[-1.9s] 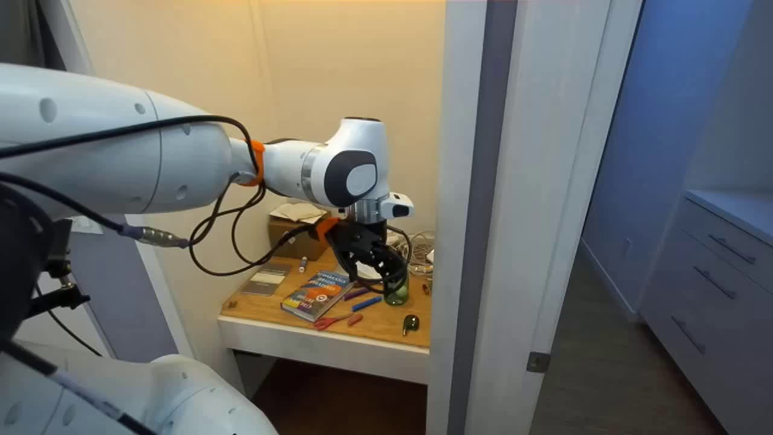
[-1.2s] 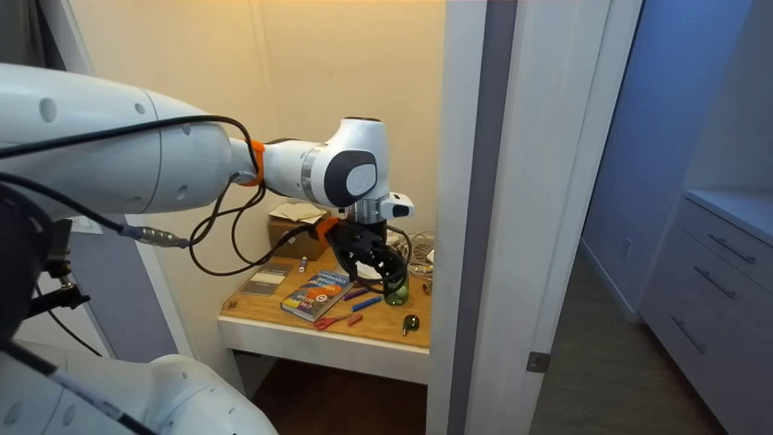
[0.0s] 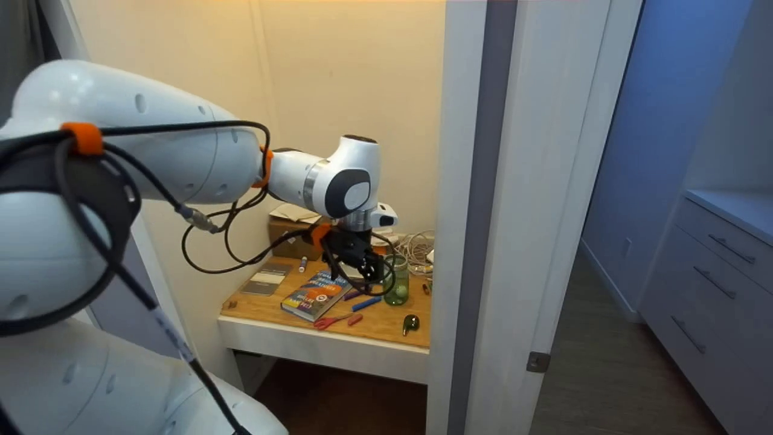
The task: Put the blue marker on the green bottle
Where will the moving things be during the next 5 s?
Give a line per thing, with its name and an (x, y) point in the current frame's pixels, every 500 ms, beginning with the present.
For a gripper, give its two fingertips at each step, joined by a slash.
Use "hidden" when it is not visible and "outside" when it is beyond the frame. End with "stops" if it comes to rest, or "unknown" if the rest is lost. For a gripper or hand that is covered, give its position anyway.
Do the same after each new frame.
gripper: (369, 292)/(338, 280) (359, 290)/(329, 279) (359, 290)/(329, 279) (359, 290)/(329, 279) (338, 272)/(312, 263) (357, 273)/(334, 267) (359, 277)/(337, 271) (374, 297)/(354, 288) (374, 303)/(354, 295) (373, 305)/(357, 297) (368, 308)/(363, 304)

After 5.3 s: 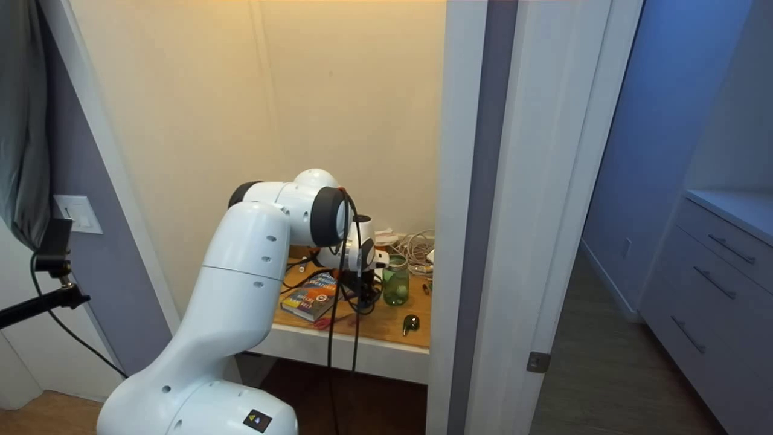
blue marker: (365, 303) (361, 285) (359, 267) (372, 257) (384, 260) (390, 259) stops
gripper: (367, 305)/(364, 303) (365, 286)/(361, 284) (361, 268)/(357, 267) (375, 258)/(371, 256) (385, 263)/(381, 262) (390, 261)/(386, 260) (394, 259)/(387, 258) (400, 258)/(382, 254) (402, 248)/(381, 244) (388, 244)/(366, 240) (371, 253)/(348, 248)

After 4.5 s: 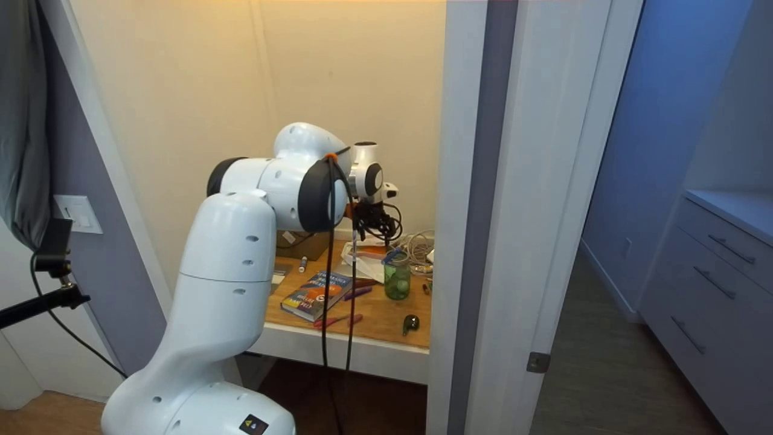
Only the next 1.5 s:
gripper: (387, 245)/(365, 240) (370, 253)/(347, 249) (362, 260)/(339, 256) (362, 261)/(338, 257)

